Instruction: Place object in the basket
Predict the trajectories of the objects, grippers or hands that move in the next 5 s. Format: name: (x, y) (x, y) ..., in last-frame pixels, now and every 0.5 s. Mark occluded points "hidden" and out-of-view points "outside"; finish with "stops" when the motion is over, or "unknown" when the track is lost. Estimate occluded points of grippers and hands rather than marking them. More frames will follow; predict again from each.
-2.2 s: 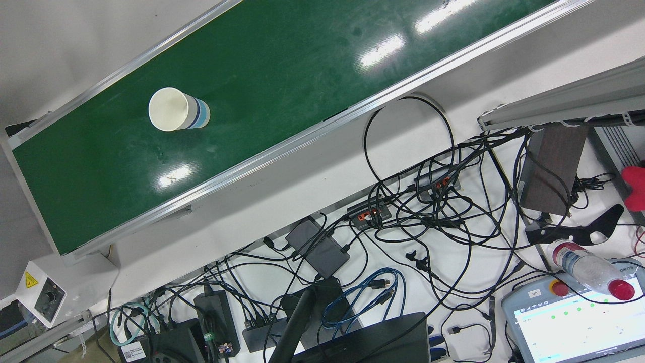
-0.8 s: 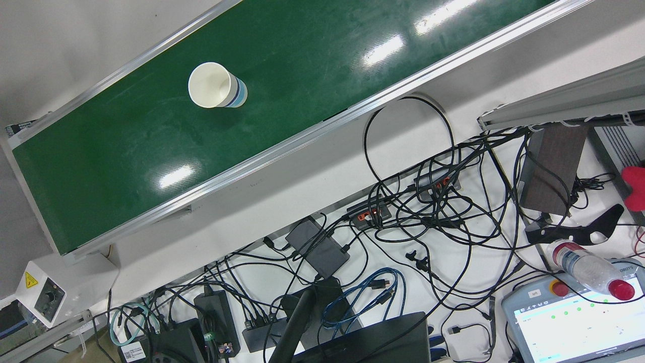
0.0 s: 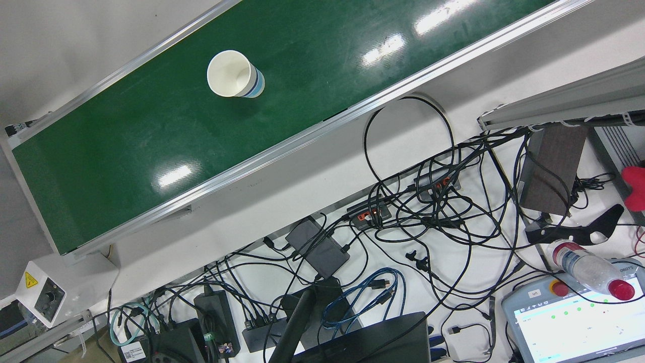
white paper cup with blue stripes: (235, 75) (250, 66) (265, 57) (280, 48) (295, 39) (310, 29) (327, 20) (344, 11) (362, 5) (380, 2) (389, 0)

